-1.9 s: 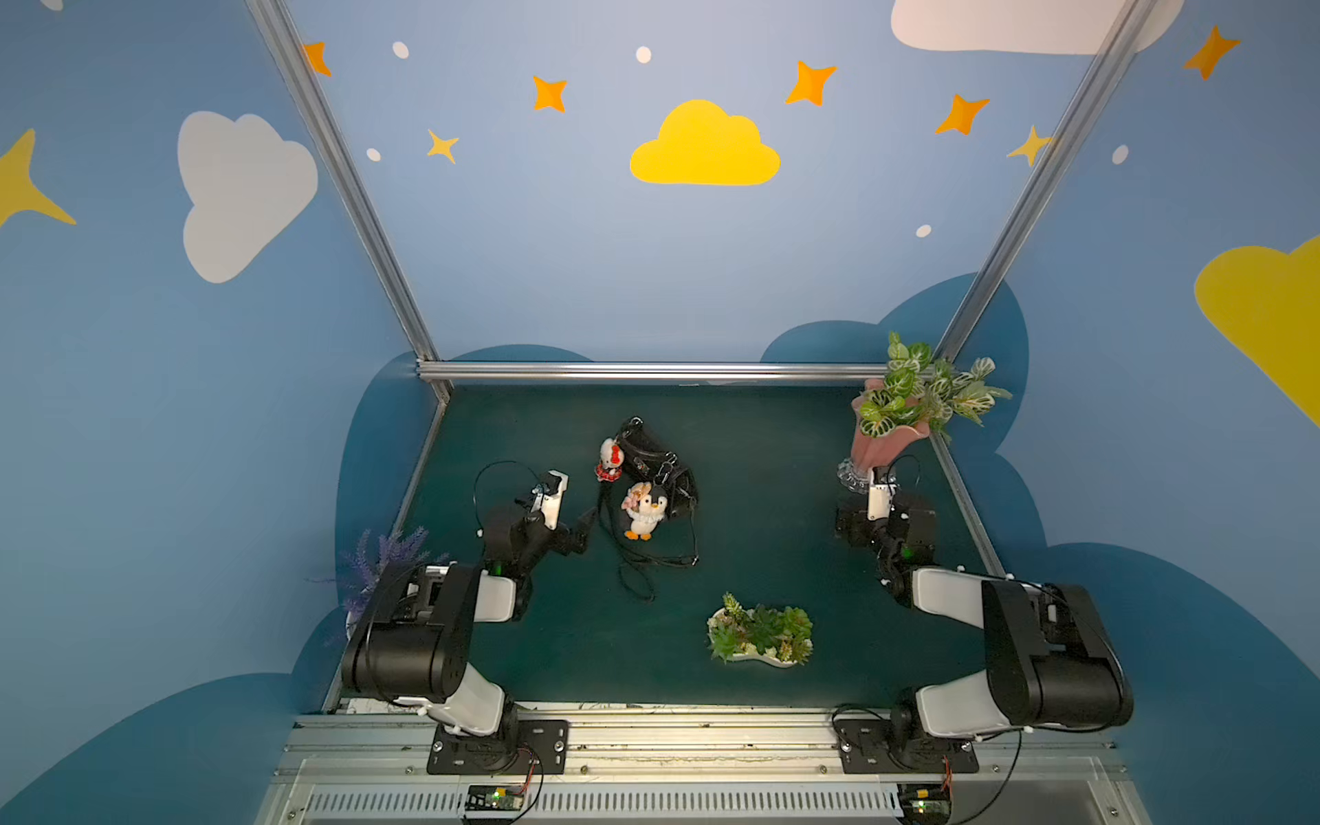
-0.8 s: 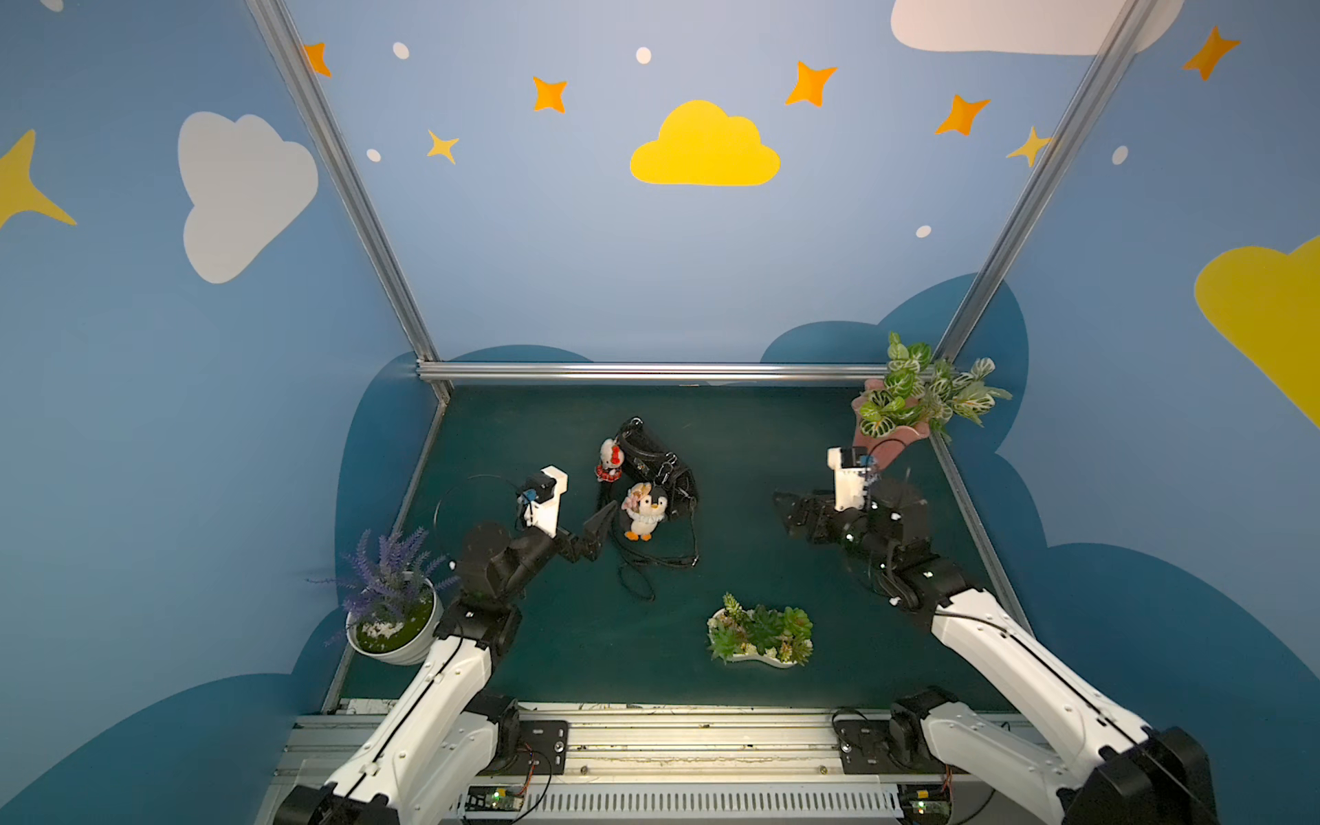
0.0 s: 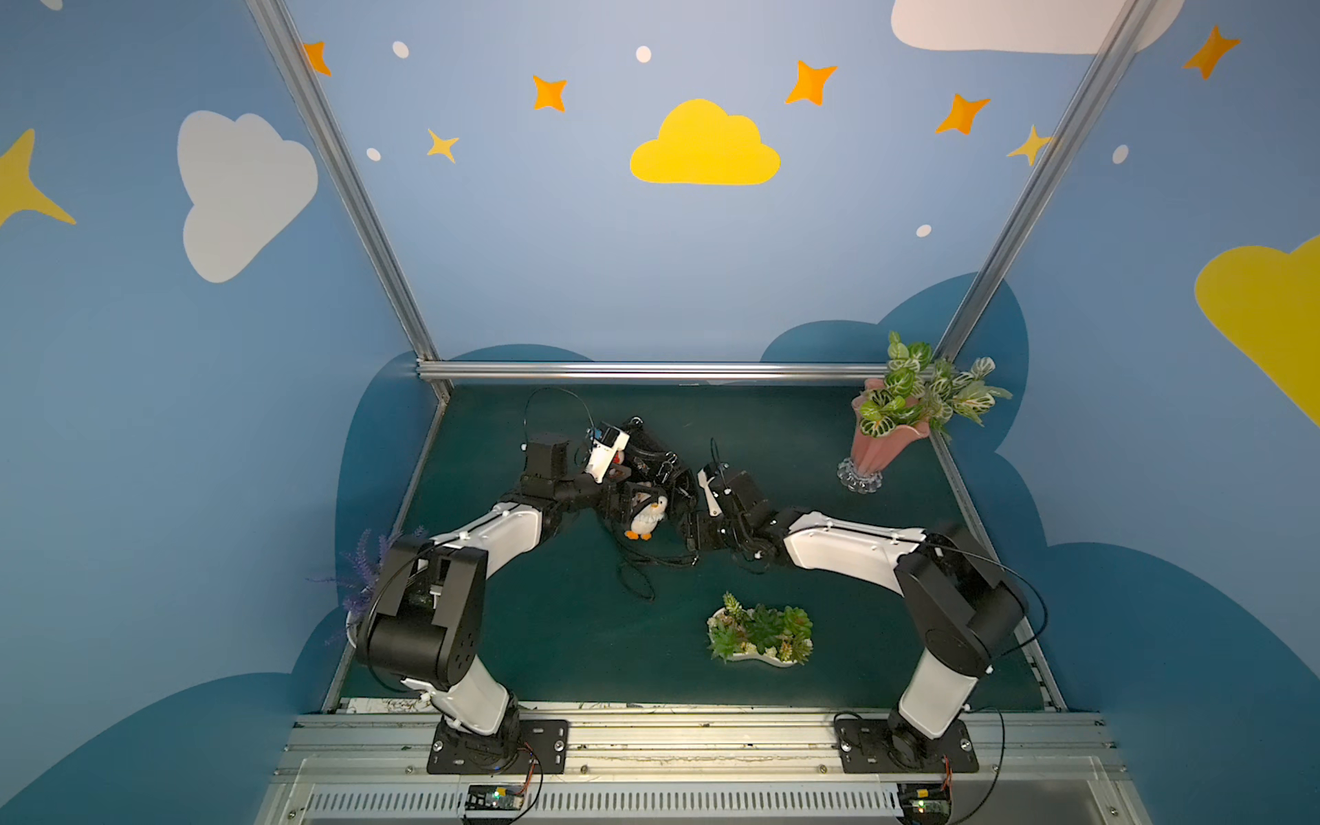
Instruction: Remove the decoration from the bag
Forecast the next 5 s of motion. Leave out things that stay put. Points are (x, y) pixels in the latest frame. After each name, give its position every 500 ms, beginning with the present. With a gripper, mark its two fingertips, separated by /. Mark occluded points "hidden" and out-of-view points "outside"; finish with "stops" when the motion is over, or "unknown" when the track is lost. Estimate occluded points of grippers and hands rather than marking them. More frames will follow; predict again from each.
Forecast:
black handbag with strap: (656, 466) (658, 466) (689, 485) (724, 507) (726, 506) (726, 507) (726, 507) (722, 507) (720, 509) (722, 509) (710, 520)
penguin plush charm: (646, 514) (652, 516) (696, 542) (747, 565) (747, 560) stops
red and white kitty plush charm: (610, 460) (615, 462) (643, 490) hidden hidden (689, 516) (689, 516) (685, 519) (685, 522) (687, 526) (678, 549)
left gripper: (654, 489)/(641, 507) (664, 503)/(656, 516) (699, 533)/(690, 547) (751, 561)/(738, 575) (743, 557)/(729, 579) (712, 548)/(696, 571) (697, 538)/(678, 555) (697, 518)/(680, 531) (698, 515)/(683, 524) (701, 514)/(687, 522) (693, 523)/(679, 531)
right gripper: (683, 520)/(689, 549) (691, 528)/(695, 549) (741, 531)/(745, 546) (794, 534)/(796, 544) (781, 527)/(787, 550) (778, 524)/(782, 554) (754, 517)/(758, 542) (745, 514)/(750, 533) (752, 513)/(756, 529) (757, 511)/(759, 526) (748, 524)/(749, 537)

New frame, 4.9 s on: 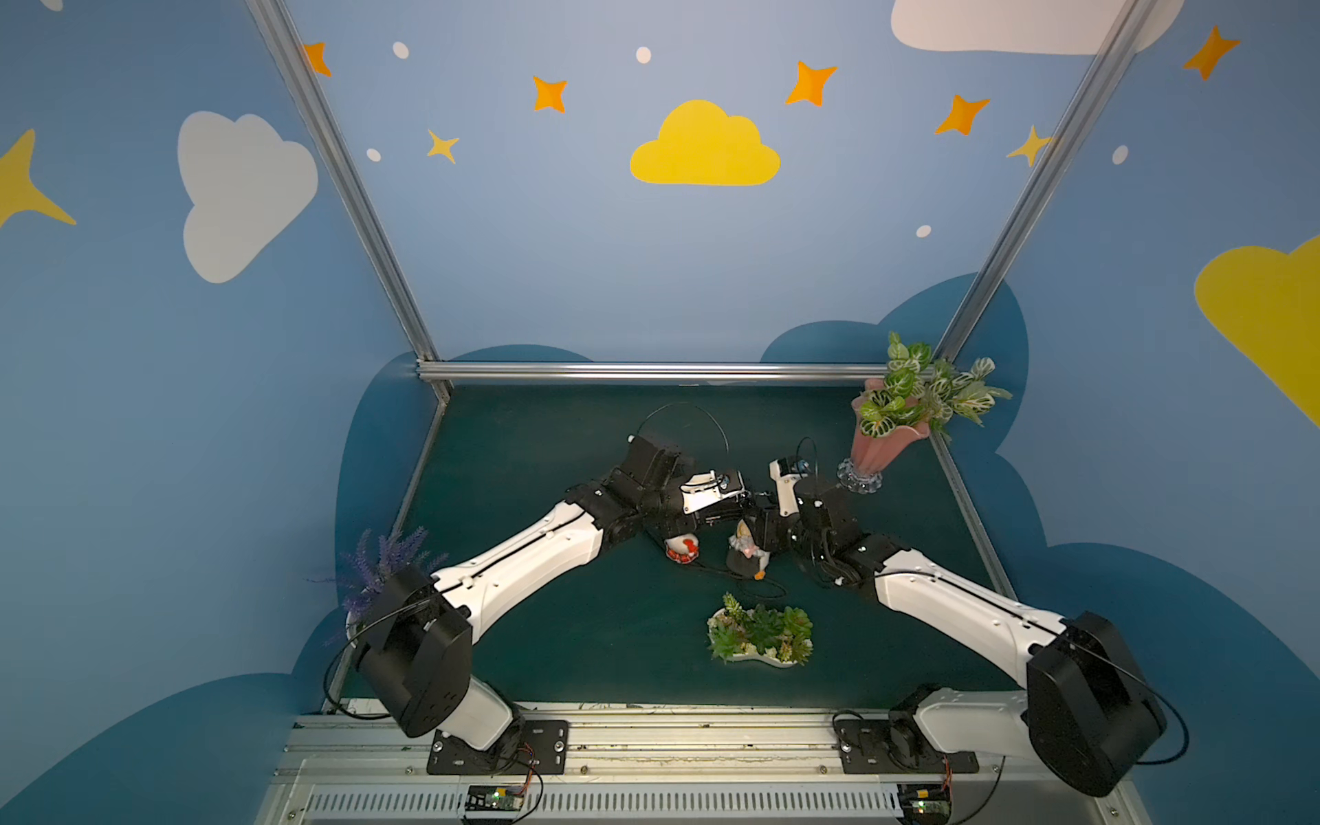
black handbag with strap: (714, 516) (702, 530) (696, 537) (694, 538) (692, 538) (691, 538) (691, 537) (691, 534) stops
red and white kitty plush charm: (681, 542) (670, 567) stops
right gripper: (751, 518)/(753, 530) (740, 543)/(740, 555) (735, 548)/(732, 560) (733, 543)/(729, 554) (731, 540)/(727, 550) (732, 538)/(727, 549) (732, 535)/(728, 546) (732, 532)/(729, 542) (732, 526)/(731, 537) (732, 520)/(732, 530) (728, 512)/(728, 522)

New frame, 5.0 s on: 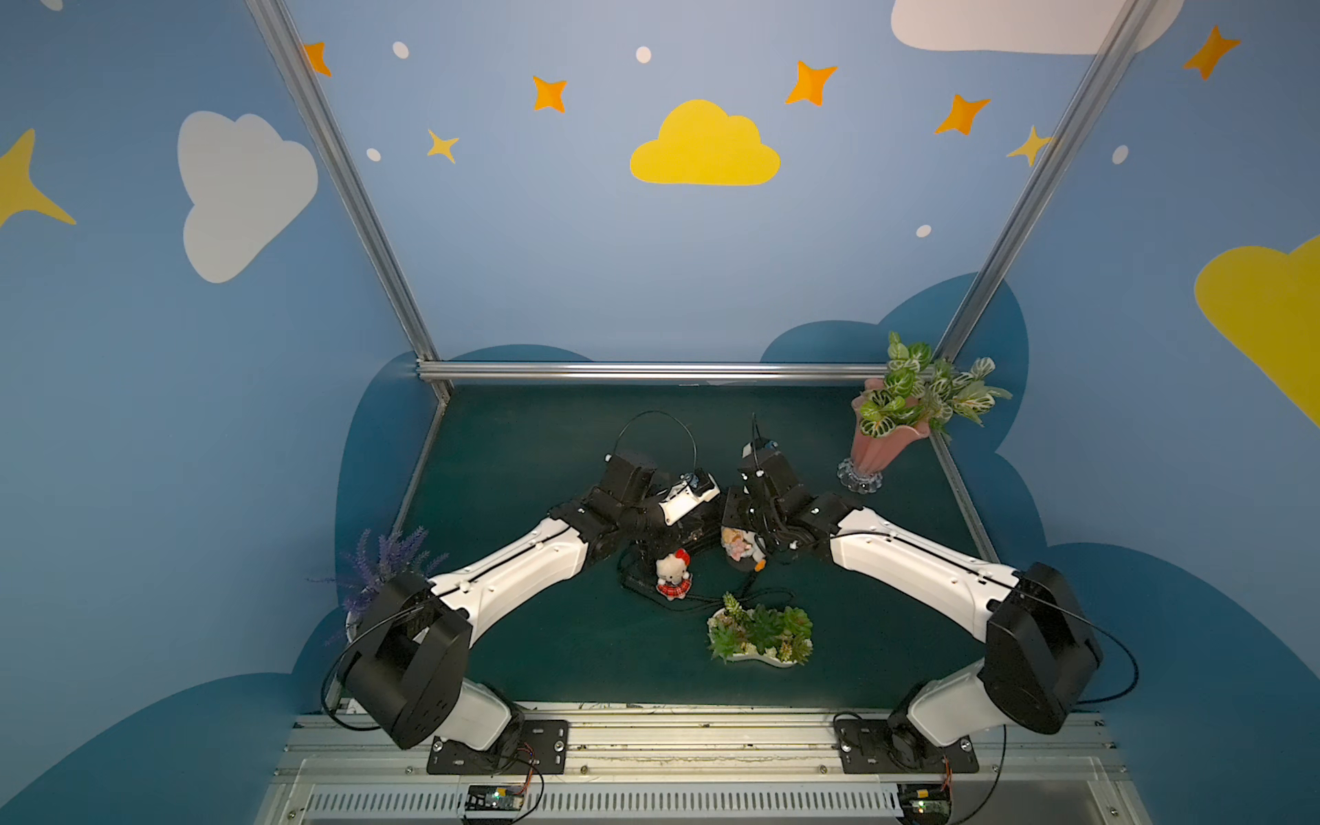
penguin plush charm: (742, 544) (741, 540) (746, 533) (757, 519) (755, 510) (747, 514) (745, 520) (714, 501) (674, 476) hidden hidden
left gripper: (683, 534)/(670, 544) (683, 536)/(670, 546) (685, 536)/(670, 549) (711, 535)/(679, 562) (743, 523)/(710, 556) (758, 509)/(734, 543) (759, 505)/(738, 540) (727, 488)/(709, 522) (664, 470)/(646, 498) (608, 481)/(585, 494) (592, 480)/(566, 488)
right gripper: (728, 511)/(728, 522) (723, 501)/(723, 511) (733, 500)/(733, 510) (755, 494)/(755, 505) (757, 487)/(755, 497) (751, 483)/(748, 498) (760, 477)/(756, 504) (775, 477)/(774, 512) (781, 482)/(783, 520) (780, 491)/(782, 530) (787, 495)/(788, 535)

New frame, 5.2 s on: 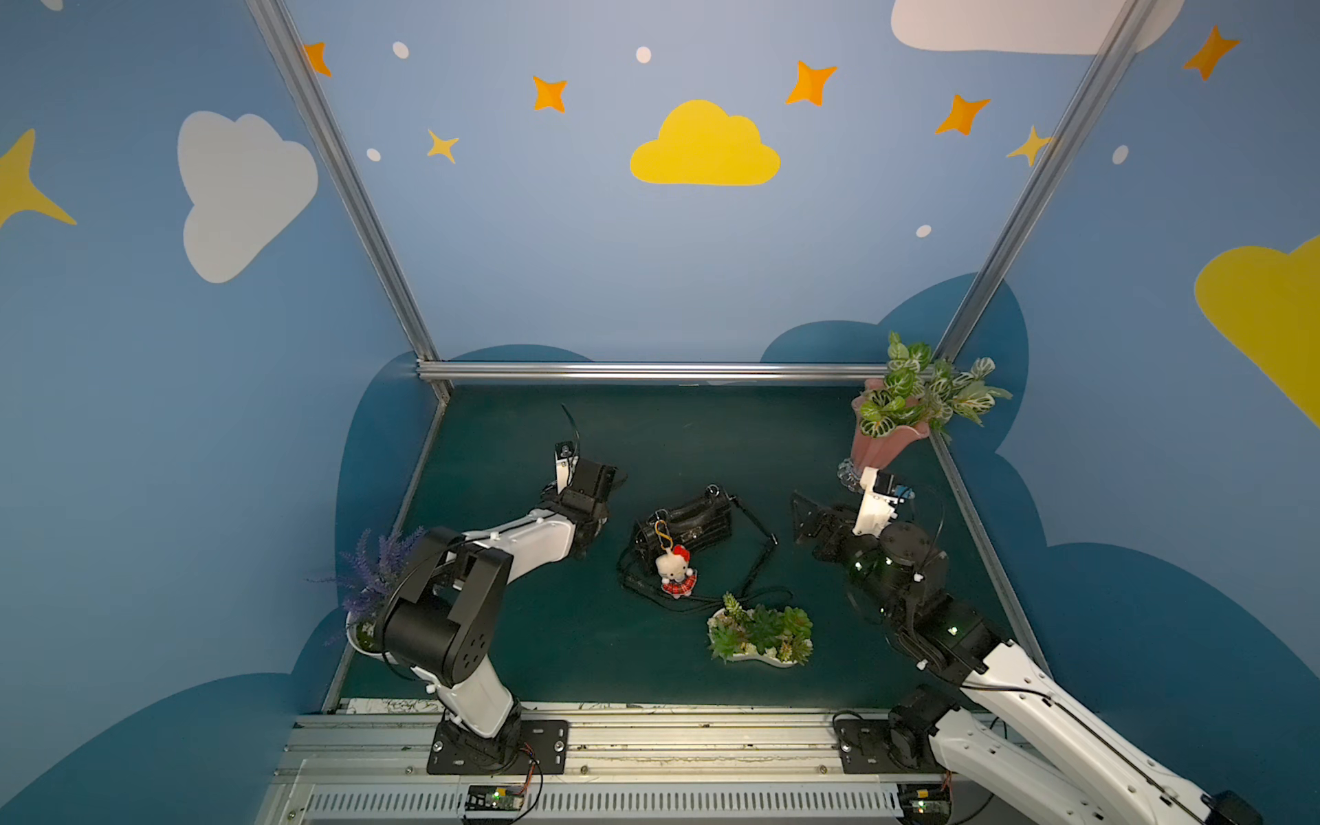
left gripper: (596, 476)/(569, 485) (623, 483)/(577, 485) (627, 491)/(615, 520) (660, 509)/(654, 530) (660, 519)/(655, 535) (658, 527)/(654, 542) (656, 531)/(652, 543) (654, 536)/(652, 544) (654, 536)/(652, 544) (652, 536)/(650, 545) (631, 531)/(626, 555)
right gripper: (792, 495)/(792, 536) (790, 495)/(790, 536) (742, 528)/(751, 565) (693, 567)/(707, 598) (676, 562)/(690, 592) (662, 556)/(674, 585) (655, 553)/(665, 579) (652, 553)/(661, 574) stops

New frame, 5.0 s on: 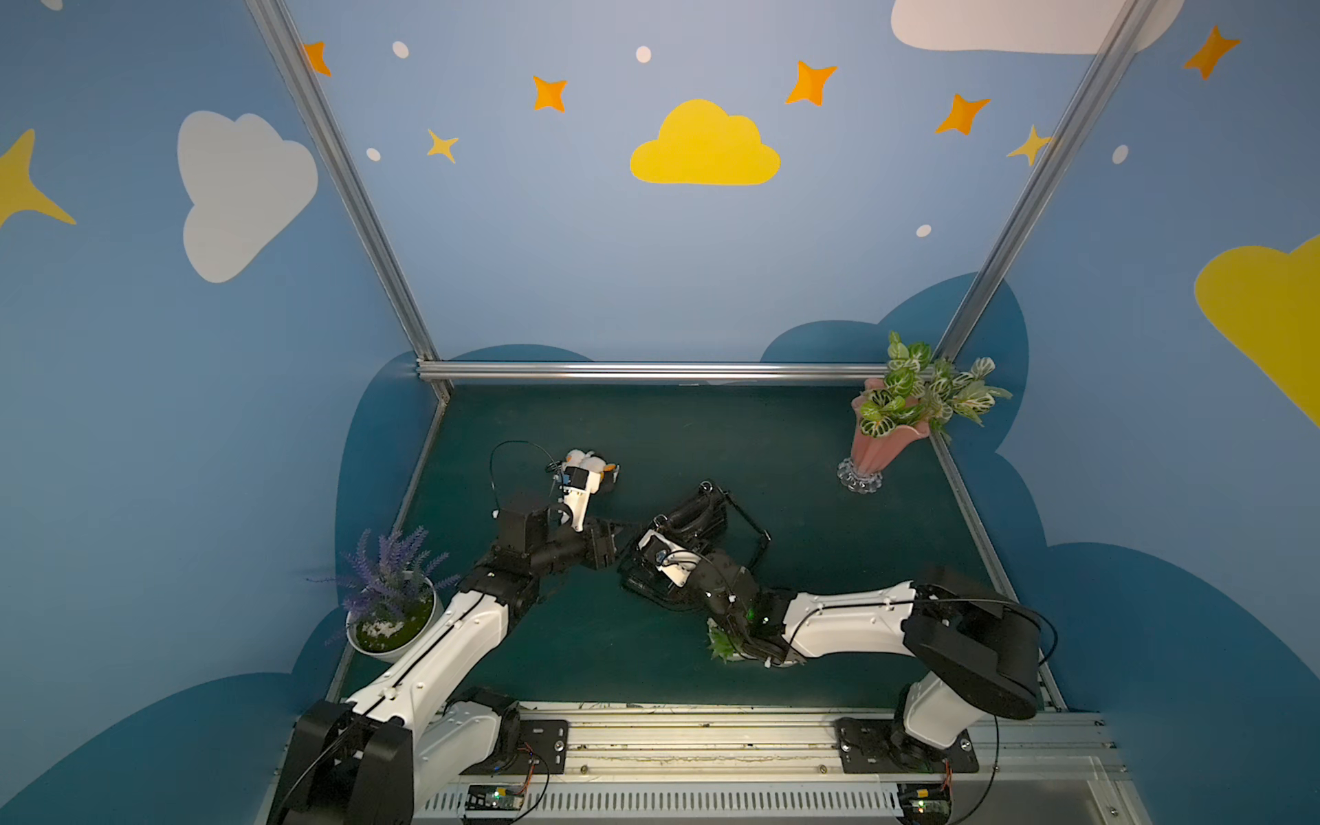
red and white kitty plush charm: hidden (676, 575) (671, 575) (664, 575) (652, 582) (666, 584) (662, 588) (658, 592) (654, 598) (635, 573) (599, 551)
left gripper: (629, 530)/(625, 555) (646, 543)/(643, 554) (650, 544)/(648, 553) (650, 544)/(648, 553) (646, 542)/(643, 551) (627, 528)/(613, 563) (639, 551)/(635, 567) (641, 556)/(639, 565) (641, 559)/(639, 567) (625, 543)/(623, 551) (600, 526)/(598, 535)
right gripper: (646, 557)/(654, 569) (649, 549)/(655, 561) (653, 540)/(657, 550) (650, 539)/(654, 549) (648, 540)/(652, 551) (646, 553)/(650, 563) (635, 563)/(639, 573) (633, 565)/(637, 575) (633, 563)/(645, 585) (681, 574)/(700, 607) (737, 554)/(750, 597)

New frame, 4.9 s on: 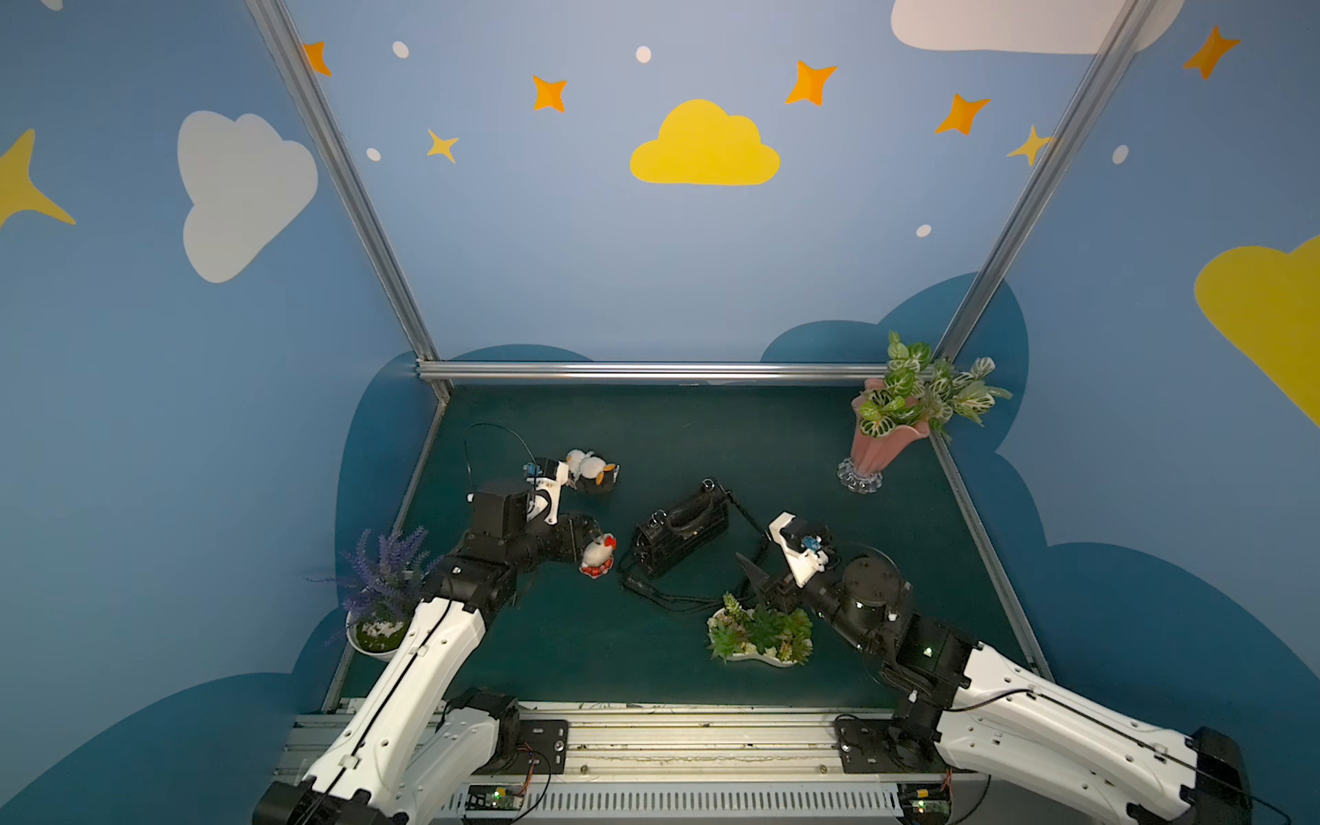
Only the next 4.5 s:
red and white kitty plush charm: (596, 555) (615, 528) (598, 510) (588, 506) stops
left gripper: (598, 530)/(596, 538) (613, 503)/(610, 511) (599, 490)/(597, 498) (593, 483)/(589, 498) (594, 476)/(584, 501) (578, 518)/(571, 545) (588, 524)/(580, 553) stops
right gripper: (736, 553)/(749, 596) (742, 559)/(759, 602) (747, 557)/(766, 601) (752, 554)/(773, 598) (773, 542)/(784, 586) (868, 506)/(862, 540) (885, 511)/(874, 540) (851, 514)/(848, 542) (834, 513)/(835, 540) (835, 509)/(837, 536)

